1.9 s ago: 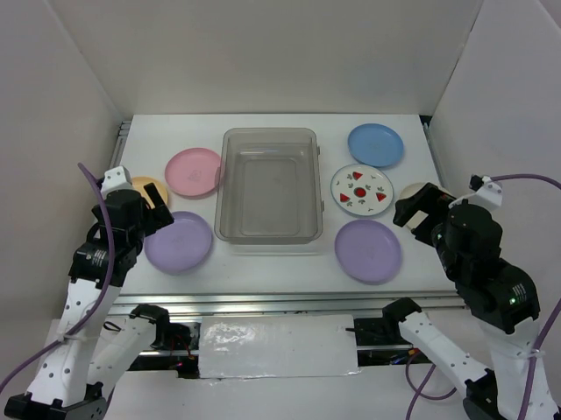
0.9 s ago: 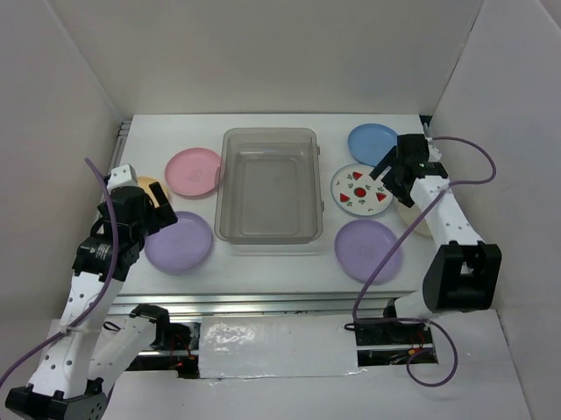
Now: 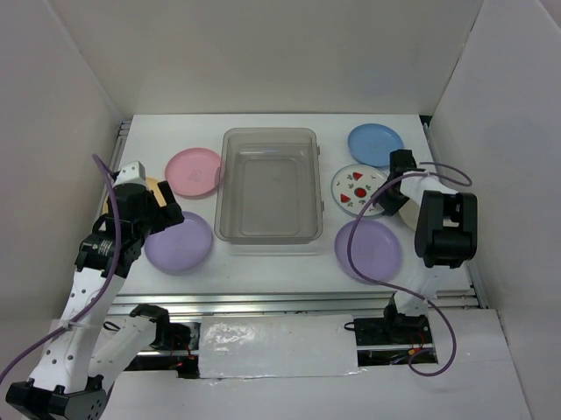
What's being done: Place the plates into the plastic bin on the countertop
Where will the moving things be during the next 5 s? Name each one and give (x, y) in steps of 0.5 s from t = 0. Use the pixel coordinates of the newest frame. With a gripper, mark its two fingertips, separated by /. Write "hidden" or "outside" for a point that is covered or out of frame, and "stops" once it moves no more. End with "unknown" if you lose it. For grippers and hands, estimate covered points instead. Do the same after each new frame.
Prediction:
white watermelon-pattern plate: (362, 190) (357, 183) (339, 155) (287, 165) (267, 174) (269, 178) stops
yellow plate: (138, 203) (138, 203) (138, 203) (138, 203) (138, 203) (138, 203) (138, 203) (138, 203) (135, 197) (143, 154) (205, 123)
robot's left gripper: (147, 217)/(179, 206) (146, 216)/(179, 206) (145, 216)/(177, 205) (143, 216)/(176, 205) (143, 216)/(176, 204) (131, 226)/(161, 207) (115, 243)/(124, 213) (119, 243)/(127, 216) (120, 229)/(121, 224) (118, 206)/(118, 206) (183, 121)/(184, 121)
robot's right gripper: (377, 205)/(385, 213) (382, 198)/(382, 198) (391, 158)/(391, 158) (308, 171)/(308, 171) (295, 170)/(295, 170) (272, 140)/(295, 155) (277, 226)/(295, 223) (288, 261)/(298, 249) (293, 282)/(297, 266) (295, 282)/(298, 266) (298, 264)/(308, 254)

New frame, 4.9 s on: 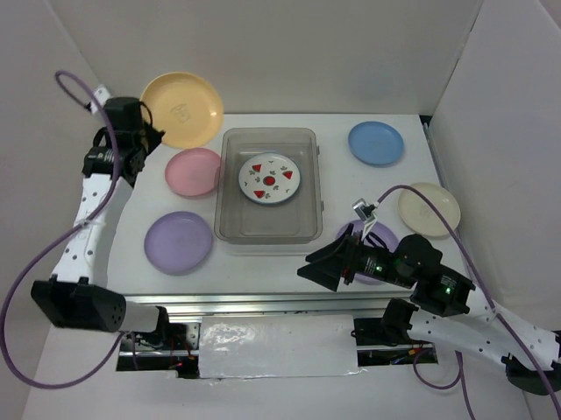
yellow plate: (181, 110) (277, 159) (271, 171) (268, 176) stops
pink plate: (194, 171) (194, 171) (194, 171) (194, 171) (194, 171) (189, 167) (209, 118) (268, 145) (277, 170) (270, 173) (268, 174)
robot's left gripper: (156, 133)/(156, 133) (249, 161)/(249, 161) (234, 172)/(254, 165) (154, 135)/(178, 113) (150, 183)/(171, 166) (163, 186)/(167, 183) (144, 141)/(144, 141) (258, 157)/(258, 157) (245, 170)/(245, 170) (230, 169)/(249, 162) (184, 130)/(216, 116)
robot's right gripper: (295, 268)/(304, 256) (316, 250)/(326, 244) (311, 251)/(323, 246) (306, 250)/(319, 245) (304, 251)/(318, 246) (304, 250)/(317, 245) (304, 250)/(317, 245) (324, 240)/(337, 240) (331, 240)/(344, 241) (323, 243)/(337, 243) (316, 229)/(342, 239)

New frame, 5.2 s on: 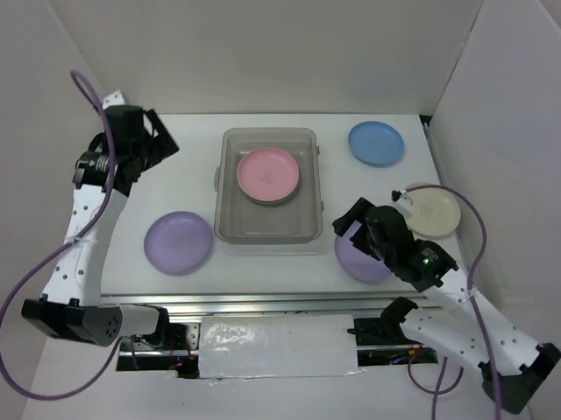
purple plate: (368, 251) (368, 251) (367, 252) (362, 258) (364, 265) (339, 195) (292, 168) (272, 165) (266, 170) stops
robot's left gripper: (142, 161)/(173, 143) (132, 219)/(162, 203) (135, 218)/(166, 203) (140, 217)/(171, 204) (140, 217)/(172, 204) (127, 219)/(159, 202) (129, 220)/(160, 204) (131, 220)/(162, 204) (133, 219)/(164, 204) (134, 238)/(161, 219) (151, 265)/(165, 250)
robot's right gripper: (335, 221)/(360, 237) (332, 249)/(359, 261) (324, 262)/(347, 266) (328, 265)/(331, 266) (335, 260)/(335, 260) (311, 190)/(311, 190) (259, 172)/(259, 172) (240, 164)/(240, 164) (227, 176)/(253, 163) (245, 180)/(280, 169) (285, 233)/(311, 219)

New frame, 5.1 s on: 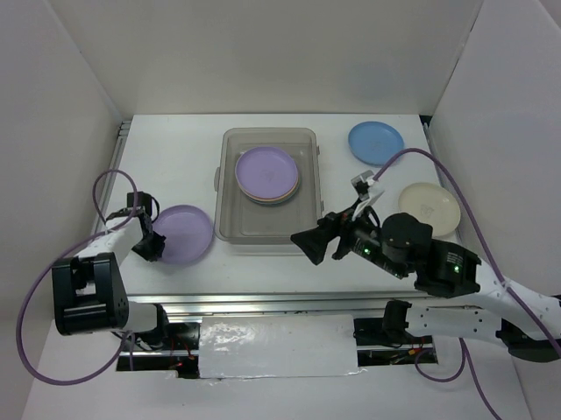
purple plate: (181, 234) (140, 186) (255, 150) (269, 162) (266, 171) stops
cream plate: (430, 209) (430, 209) (430, 209) (430, 209) (430, 209) (430, 209) (430, 209) (421, 203) (377, 175) (284, 132) (269, 171)
robot's left gripper: (155, 259)/(158, 256) (120, 215)/(120, 214) (226, 155)/(226, 155) (233, 165)/(241, 162) (210, 151)/(241, 141) (161, 212)/(194, 206) (159, 206)/(192, 199) (157, 205)/(190, 198) (140, 206)/(173, 194) stops
robot's right gripper: (290, 234)/(316, 220) (320, 231)/(344, 221) (366, 214)/(388, 220) (370, 214)/(396, 223) (342, 174)/(370, 190) (433, 209)/(441, 238) (427, 221)/(431, 248) (427, 231)/(428, 236) (394, 189)/(394, 189) (308, 147)/(308, 147) (282, 162)/(307, 176)

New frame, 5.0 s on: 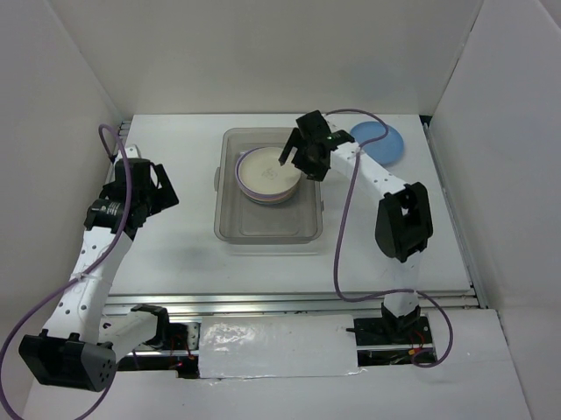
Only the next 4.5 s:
blue plate: (376, 144) (376, 144) (376, 144) (376, 144) (369, 136) (337, 118) (293, 123) (270, 159) (269, 167) (269, 168)
robot's left gripper: (138, 208)/(170, 195) (138, 208)/(171, 195) (139, 209)/(171, 196) (139, 208)/(171, 196) (139, 208)/(171, 195) (140, 208)/(172, 196) (139, 208)/(171, 195) (139, 207)/(171, 194) (132, 210)/(165, 196) (93, 209)/(130, 189)
robot's right gripper: (283, 163)/(308, 176) (358, 121)/(378, 143) (387, 153)/(402, 173) (393, 151)/(405, 168) (392, 164)/(392, 164) (374, 104)/(374, 104) (310, 150)/(310, 150) (286, 152)/(310, 163) (308, 142)/(341, 151) (396, 203)/(430, 212)

